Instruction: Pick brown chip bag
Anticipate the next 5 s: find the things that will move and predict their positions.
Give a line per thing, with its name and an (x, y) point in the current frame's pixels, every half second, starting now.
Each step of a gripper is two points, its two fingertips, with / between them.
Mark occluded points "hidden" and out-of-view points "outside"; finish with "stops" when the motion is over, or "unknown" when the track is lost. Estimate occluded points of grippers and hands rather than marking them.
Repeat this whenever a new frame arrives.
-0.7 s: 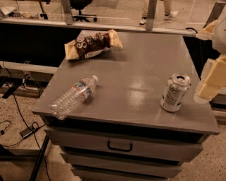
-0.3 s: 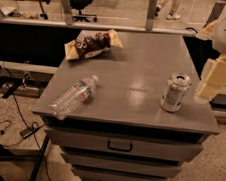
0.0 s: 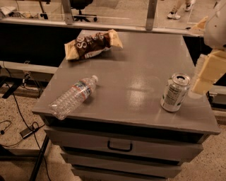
robot gripper with yellow fingers: (194, 95)/(190, 31) (156, 73)/(150, 14) (128, 62)/(123, 7) (114, 58)/(108, 5) (117, 56)/(113, 5) (119, 53)/(117, 5) (115, 51)/(116, 5) (112, 50)/(115, 5) (108, 52)/(111, 10) (105, 55)/(106, 17) (104, 51)/(104, 26)

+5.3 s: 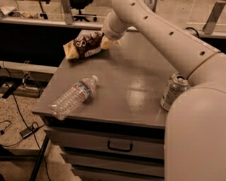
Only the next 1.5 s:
brown chip bag: (91, 44) (93, 43) (97, 36) (96, 27)
robot gripper with yellow fingers: (103, 48)/(102, 31) (104, 41)/(105, 29) (107, 31)/(108, 20) (108, 22)/(109, 10)

